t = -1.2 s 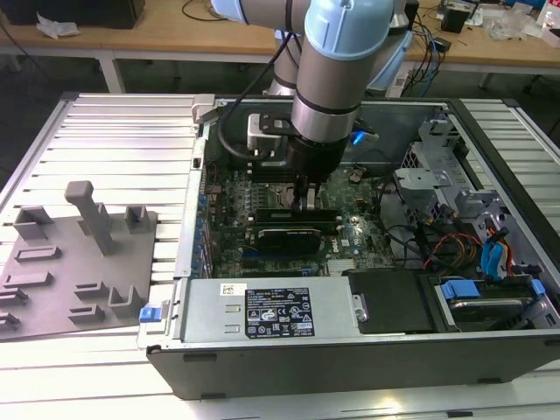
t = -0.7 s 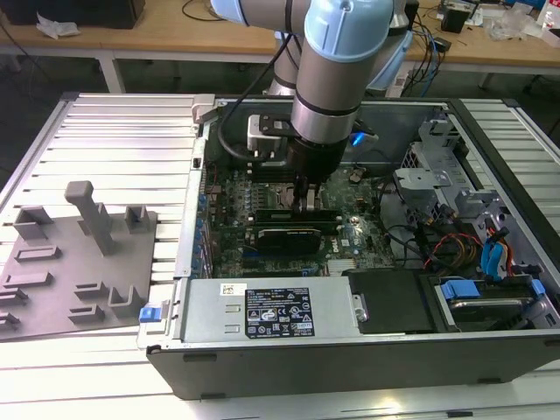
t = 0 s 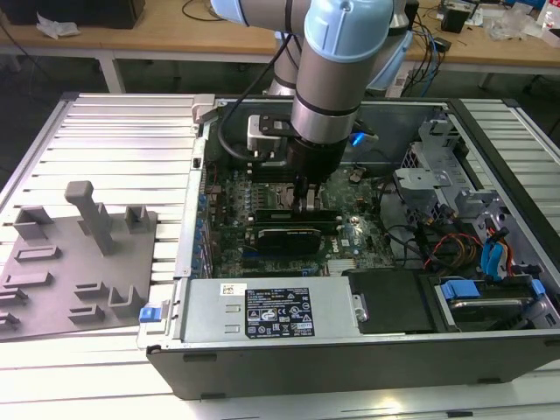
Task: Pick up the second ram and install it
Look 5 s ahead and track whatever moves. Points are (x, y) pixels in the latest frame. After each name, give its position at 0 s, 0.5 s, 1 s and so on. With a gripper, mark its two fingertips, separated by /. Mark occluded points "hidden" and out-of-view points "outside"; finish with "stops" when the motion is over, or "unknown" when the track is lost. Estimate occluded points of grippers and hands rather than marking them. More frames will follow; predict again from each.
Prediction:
gripper: (291, 217)/(291, 219) (290, 217)/(290, 219) (290, 218)/(290, 219) (291, 218)/(291, 219) (291, 217)/(291, 219) (291, 218)/(291, 220) (291, 217)/(292, 222) (292, 206)/(293, 211) (294, 193)/(294, 193) (294, 192)/(294, 192) (302, 192)/(302, 193)

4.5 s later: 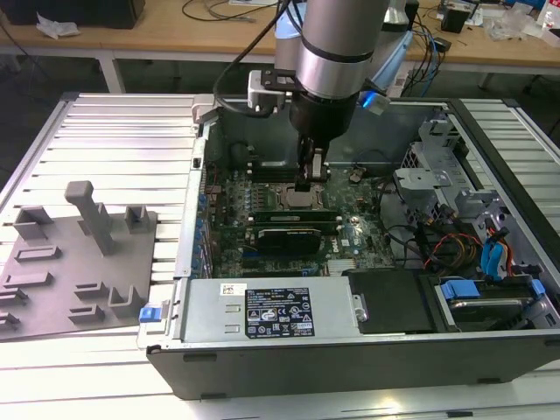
gripper: (294, 192)/(294, 192) (302, 192)/(302, 193) (325, 200)/(325, 200) (323, 211)/(323, 211) (322, 214)/(322, 215) (322, 210)/(322, 211) (307, 210)/(307, 210) (292, 212)/(292, 212) (272, 214)/(272, 214) (265, 217)/(265, 217) (275, 215)/(275, 216)

